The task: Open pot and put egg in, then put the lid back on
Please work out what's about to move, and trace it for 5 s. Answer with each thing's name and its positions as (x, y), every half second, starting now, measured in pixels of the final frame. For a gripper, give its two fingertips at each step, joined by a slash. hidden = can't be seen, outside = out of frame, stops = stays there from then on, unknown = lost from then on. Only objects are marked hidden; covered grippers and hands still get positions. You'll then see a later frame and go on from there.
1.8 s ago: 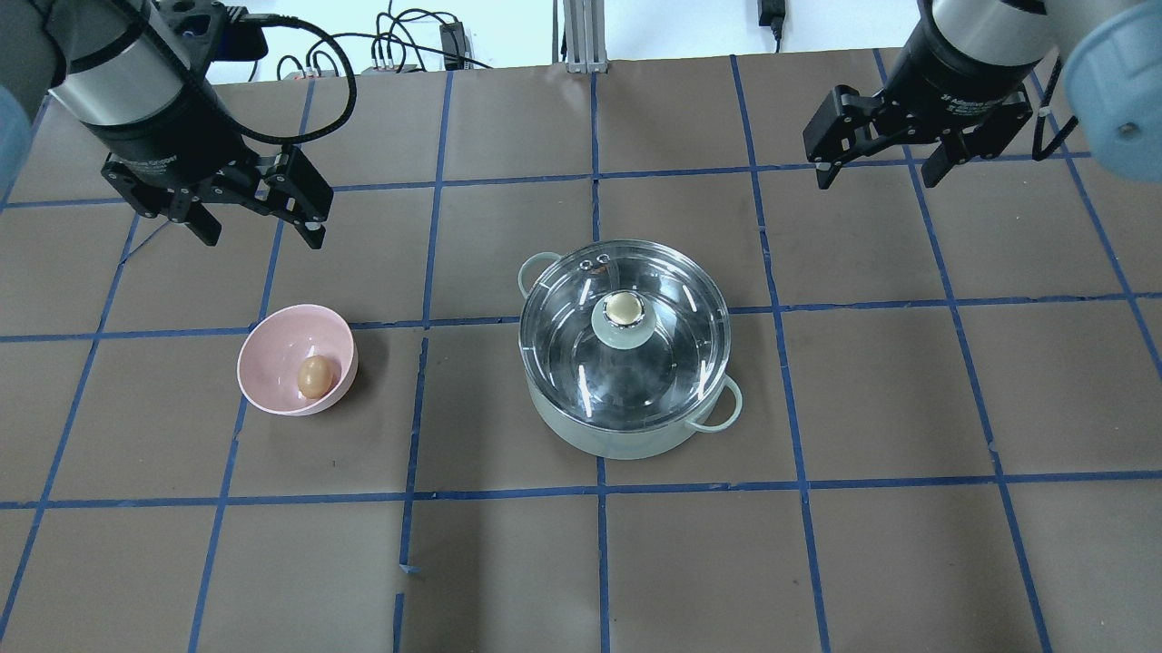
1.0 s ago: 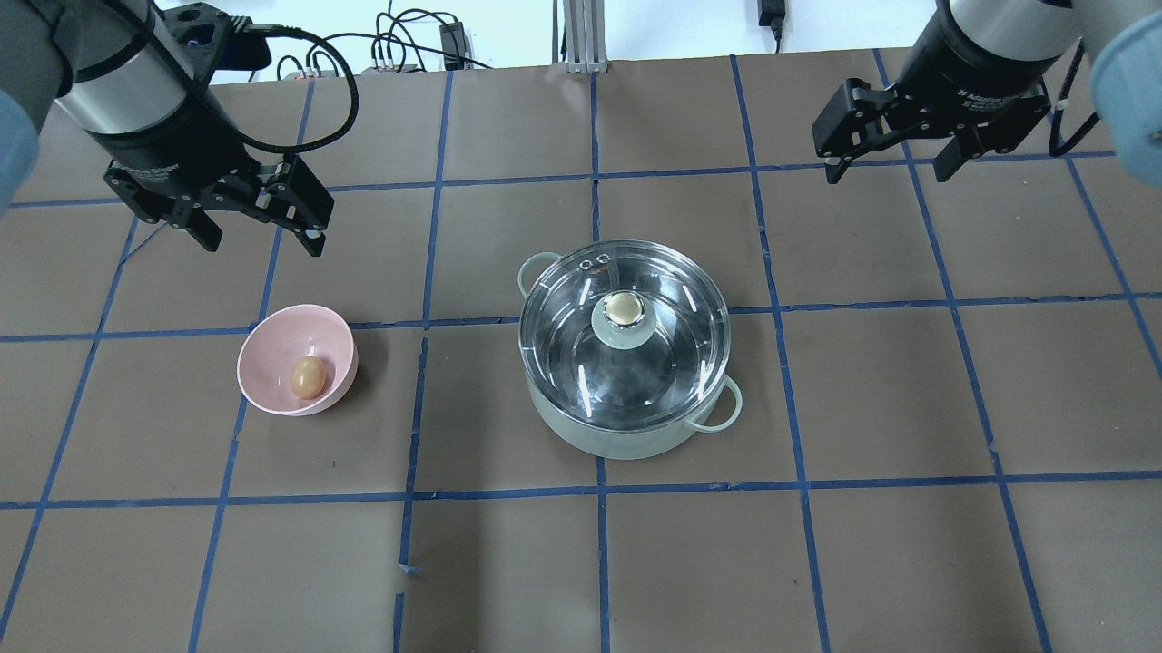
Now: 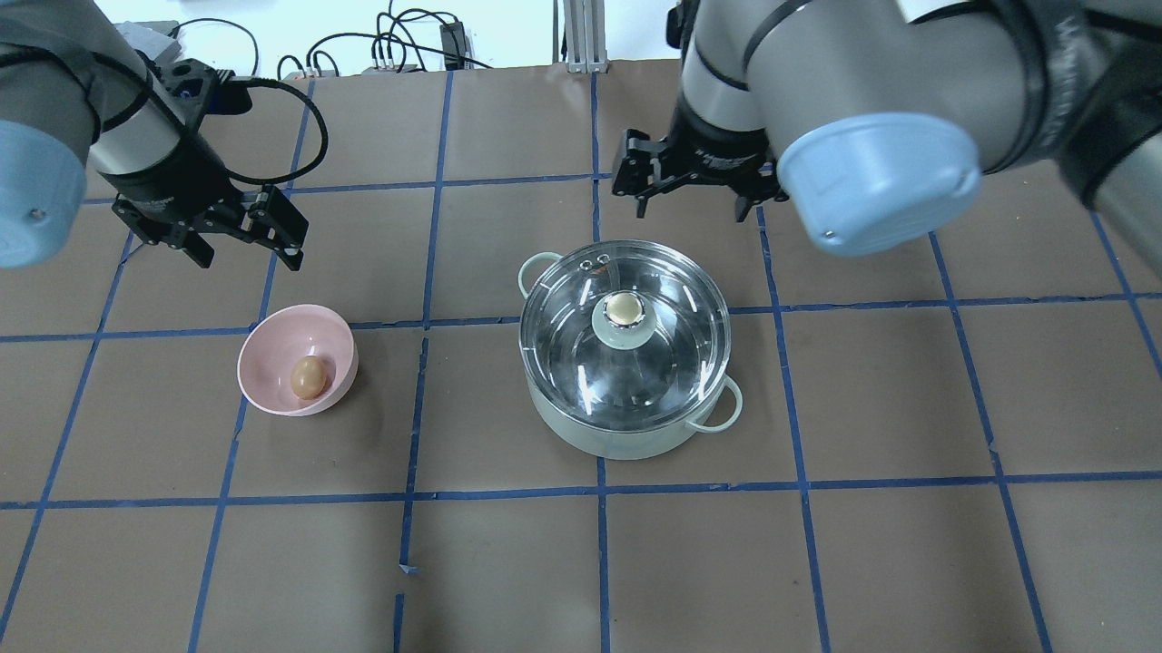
glass pot lid: (625, 334) (625, 334) (625, 334) (625, 334) (626, 337) (651, 295) (770, 252) (869, 244) (888, 249) stops
robot's left gripper: (212, 261)/(294, 263) (236, 296)/(308, 296) (248, 329)/(314, 330) (264, 341)/(327, 346) (265, 343)/(328, 348) (267, 349)/(329, 354) (275, 363)/(336, 368) stops
robot's right gripper: (647, 209)/(738, 214) (584, 271)/(666, 276) (584, 295)/(662, 300) (592, 299)/(654, 305) (607, 307)/(647, 310) (624, 262)/(667, 266) (738, 201)/(787, 205) (854, 195)/(908, 198) (867, 201)/(920, 202) stops

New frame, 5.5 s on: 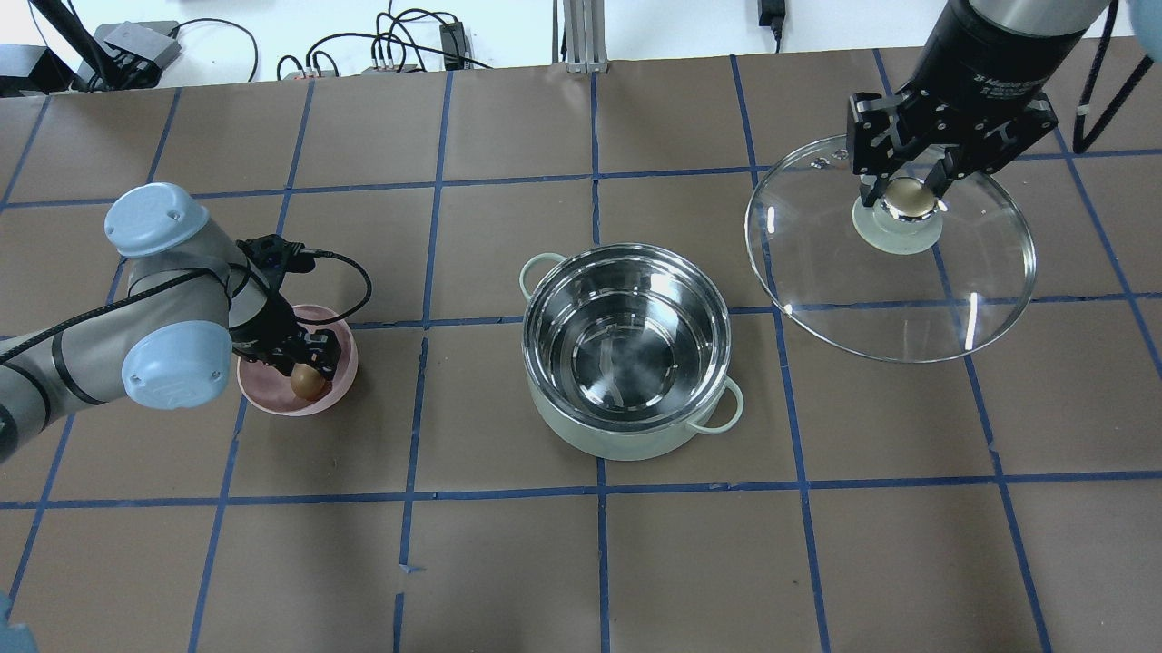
brown egg: (309, 379) (310, 379) (309, 375) (297, 340) (352, 297) (460, 280) (558, 286) (597, 303) (615, 310) (630, 310) (642, 308)
robot's left gripper: (290, 370)/(330, 373) (296, 370)/(328, 373) (296, 368)/(325, 371) (282, 337)/(313, 339) (320, 286)/(354, 287) (453, 269)/(488, 264) (542, 282)/(577, 273) (581, 310)/(615, 300) (602, 306)/(634, 295) (615, 310)/(646, 297) (612, 304)/(656, 283)

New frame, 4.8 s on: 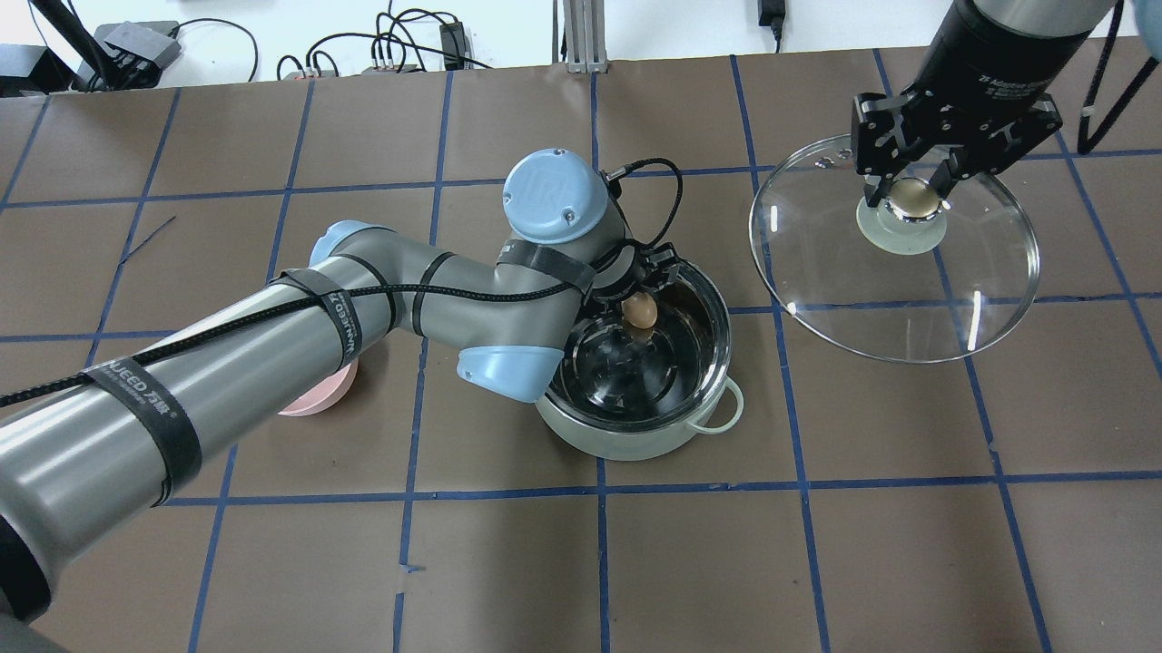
glass pot lid: (895, 249) (893, 249) (807, 256) (678, 267) (619, 303) (620, 313) (621, 318) (621, 323) stops
robot's left gripper: (618, 308)/(651, 293) (582, 287)/(646, 256) (482, 271)/(551, 242) (355, 260)/(438, 245) (264, 235)/(357, 237) (244, 230)/(336, 237) (226, 226)/(322, 226) stops
robot's right gripper: (873, 201)/(927, 202) (872, 201)/(926, 202) (830, 202)/(882, 204) (664, 220)/(711, 223) (595, 266)/(636, 270) (601, 274)/(642, 279) (606, 279)/(646, 283) (607, 287)/(647, 292) stops

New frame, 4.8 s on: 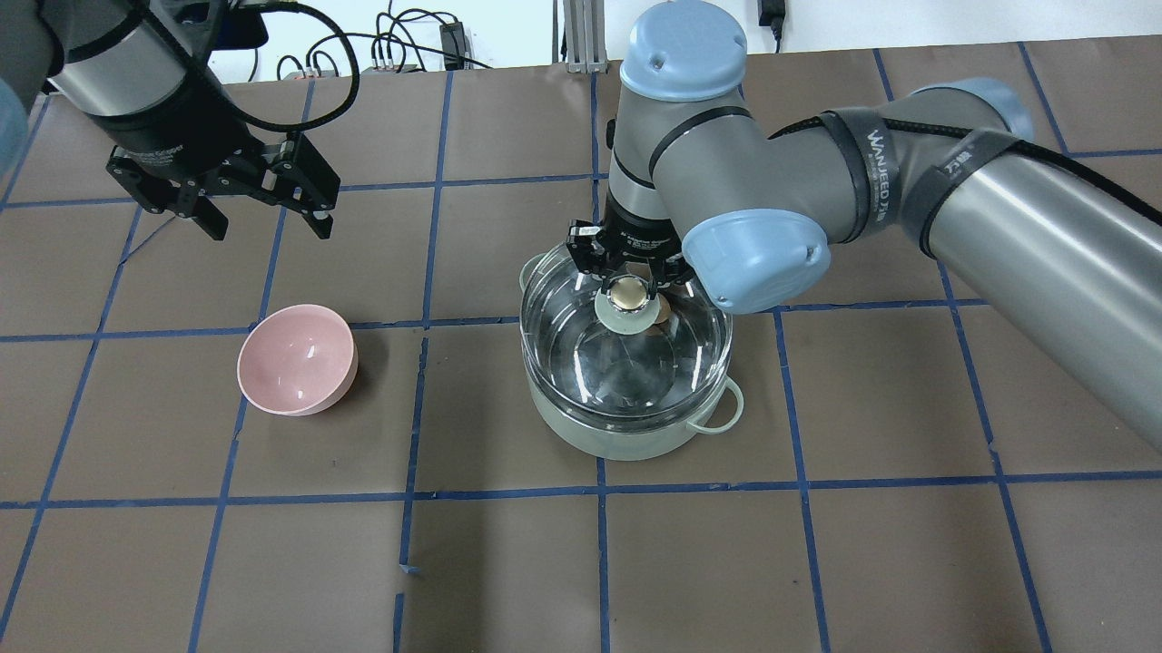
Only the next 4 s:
robot's right gripper: (609, 288)/(649, 293) (606, 290)/(646, 296) (609, 295)/(649, 300) (611, 306)/(651, 311) (610, 305)/(650, 311) (610, 302)/(650, 307) (595, 288)/(665, 297) (652, 192)/(736, 210) (807, 119)/(906, 139)

